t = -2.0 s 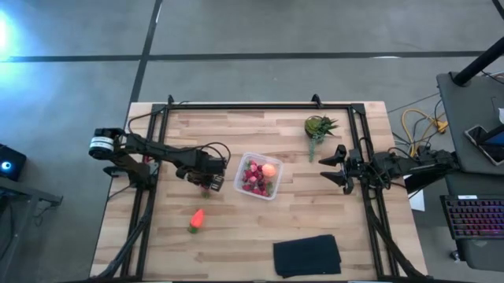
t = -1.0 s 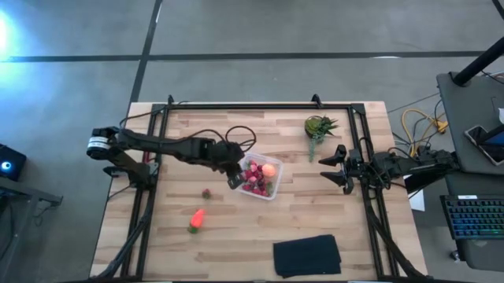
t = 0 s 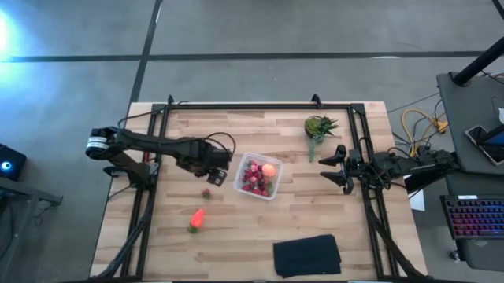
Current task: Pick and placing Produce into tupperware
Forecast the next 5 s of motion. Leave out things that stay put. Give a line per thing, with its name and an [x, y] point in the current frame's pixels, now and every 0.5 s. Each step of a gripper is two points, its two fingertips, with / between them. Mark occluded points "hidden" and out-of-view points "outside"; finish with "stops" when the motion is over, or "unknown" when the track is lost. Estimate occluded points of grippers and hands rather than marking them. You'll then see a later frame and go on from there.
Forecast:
red strawberry: [206, 193] [206, 193] [206, 193] hidden hidden hidden [246, 175] stops
robot's left gripper: [203, 170]/[213, 176] [201, 184]/[212, 189] [201, 191]/[212, 196] [204, 193]/[212, 196] [217, 184]/[222, 188] [248, 167]/[249, 174] [246, 162]/[250, 176] [195, 192]/[207, 201] [194, 209]/[206, 217] [192, 217]/[204, 225] [195, 217]/[204, 224]

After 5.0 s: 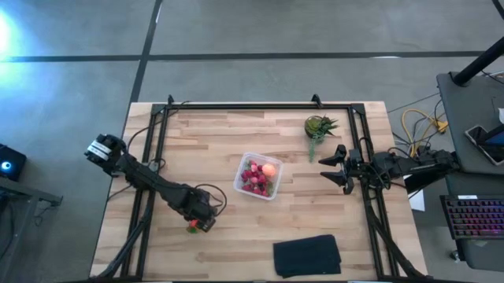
orange toy carrot: [195, 221] [200, 221] [244, 176] [258, 163] stops
robot's left gripper: [195, 217]/[204, 224] [204, 218]/[209, 223] [245, 173]/[249, 179] [262, 148]/[271, 158] [255, 161]/[255, 173] [225, 166]/[217, 184] [203, 159]/[197, 176] [197, 157]/[194, 173] [200, 160]/[198, 176] [202, 162]/[200, 178] [204, 164]/[202, 179]

